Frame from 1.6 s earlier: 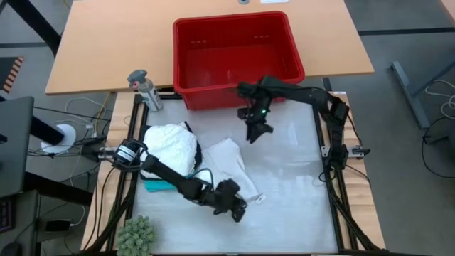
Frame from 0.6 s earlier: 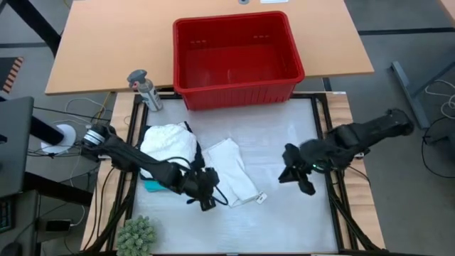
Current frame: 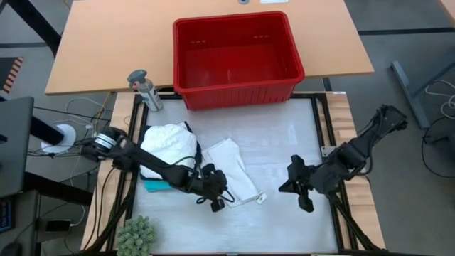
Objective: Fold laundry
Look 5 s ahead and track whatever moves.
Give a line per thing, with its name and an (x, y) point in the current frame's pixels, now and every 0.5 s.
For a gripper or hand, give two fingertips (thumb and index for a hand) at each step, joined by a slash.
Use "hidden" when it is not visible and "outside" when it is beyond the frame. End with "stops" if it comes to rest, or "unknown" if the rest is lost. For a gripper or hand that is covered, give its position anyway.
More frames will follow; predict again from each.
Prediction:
robot's left gripper: (228, 188)/(228, 188) (230, 194)/(230, 194) (250, 191)/(250, 191) (245, 186)/(245, 186) (235, 189)/(235, 189) (234, 188)/(234, 188) (233, 186)/(233, 186) (233, 185)/(233, 185) (233, 184)/(233, 184) (231, 193)/(231, 193) (234, 192)/(234, 192)
robot's right gripper: (279, 192)/(279, 191) (282, 200)/(281, 199) (279, 186)/(279, 183) (271, 196)/(271, 185) (255, 203)/(255, 193) (251, 196)/(252, 186) (254, 193)/(255, 186) (256, 189)/(256, 186) (254, 189)/(254, 189) (250, 189)/(250, 189) (249, 190)/(249, 190)

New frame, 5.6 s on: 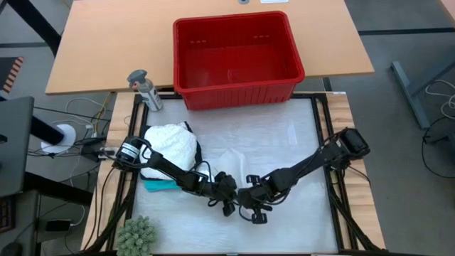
robot's left gripper: (239, 195)/(239, 195) (241, 192)/(241, 192) (242, 191)/(242, 191) (248, 196)/(248, 196) (236, 184)/(236, 184) (236, 180)/(236, 184) (237, 178)/(235, 186) (241, 185)/(239, 192) (246, 186)/(244, 194) (242, 183)/(242, 185) (237, 178)/(237, 178)
robot's right gripper: (247, 206)/(247, 206) (245, 212)/(245, 208) (253, 204)/(252, 198) (256, 198)/(256, 195) stops

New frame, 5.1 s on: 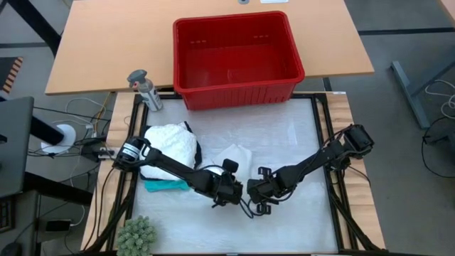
robot's left gripper: (235, 179)/(235, 179) (227, 182)/(227, 182) (221, 189)/(221, 189) (208, 179)/(207, 183) (209, 173)/(208, 177) (211, 171)/(209, 175) (208, 169)/(208, 169) (201, 170)/(201, 170) (197, 172)/(197, 173) (220, 181)/(219, 186) (229, 185)/(230, 189)

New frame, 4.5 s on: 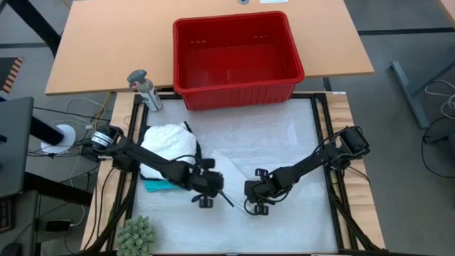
white cloth with tag: (227, 179) (228, 180) (228, 179) (229, 180) (232, 182) (235, 184) stops
robot's left gripper: (220, 181)/(219, 186) (229, 185)/(230, 189) (233, 183)/(233, 188) (233, 183)/(234, 188) (234, 182)/(234, 187) (238, 166)/(239, 170) (221, 166)/(222, 171) (204, 161)/(209, 169) (206, 168)/(211, 176) (209, 173)/(210, 174) (216, 174)/(216, 174)
robot's right gripper: (254, 198)/(254, 195) (254, 200)/(254, 196) (245, 211)/(244, 207) (244, 208)/(243, 205) (255, 212)/(254, 209) (267, 195)/(267, 191) (266, 187)/(269, 179) (266, 187)/(269, 178) (266, 186)/(268, 177) (266, 186)/(268, 177) (262, 187)/(263, 178)

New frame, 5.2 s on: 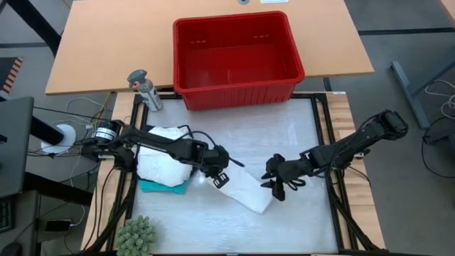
robot's left gripper: (221, 171)/(221, 171) (222, 166)/(222, 166) (223, 167)/(223, 167) (223, 164)/(223, 164) (224, 163)/(224, 163) (226, 161)/(226, 161) (228, 162)/(228, 162) (236, 173)/(236, 173) (233, 179)/(233, 179) (232, 181)/(232, 181) (240, 182)/(240, 182)
robot's right gripper: (261, 186)/(261, 179) (248, 178)/(248, 178) (240, 179)/(240, 179) (237, 180)/(237, 180) (231, 189)/(231, 189) (233, 190)/(233, 190) (252, 175)/(252, 175) (265, 177)/(265, 177) (244, 179)/(244, 179) (240, 173)/(240, 172) (259, 164)/(259, 163)

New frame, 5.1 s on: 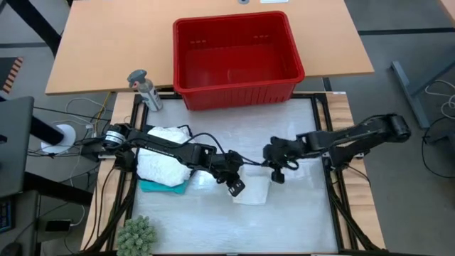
white cloth with tag: (249, 184) (252, 185) (252, 185) (245, 184) (238, 183) (237, 184) (241, 187) (243, 189) stops
human hand: outside outside outside outside outside outside outside outside (381, 52)/(375, 54) (390, 82)/(383, 85) (416, 138)/(408, 137)
robot's left gripper: (241, 181)/(241, 181) (242, 179)/(242, 179) (241, 177)/(241, 177) (232, 177)/(232, 177) (225, 176)/(225, 176) (235, 184)/(235, 184) (236, 186)/(236, 186) (240, 193)/(240, 193) (248, 190)/(248, 190) (252, 189)/(253, 189) (253, 189)/(257, 194)
robot's right gripper: (262, 166)/(262, 166) (272, 181)/(272, 180) (273, 189)/(273, 189) (260, 186)/(260, 186) (252, 180)/(252, 180) (264, 182)/(264, 182) (263, 185)/(262, 185) (260, 184)/(260, 184) stops

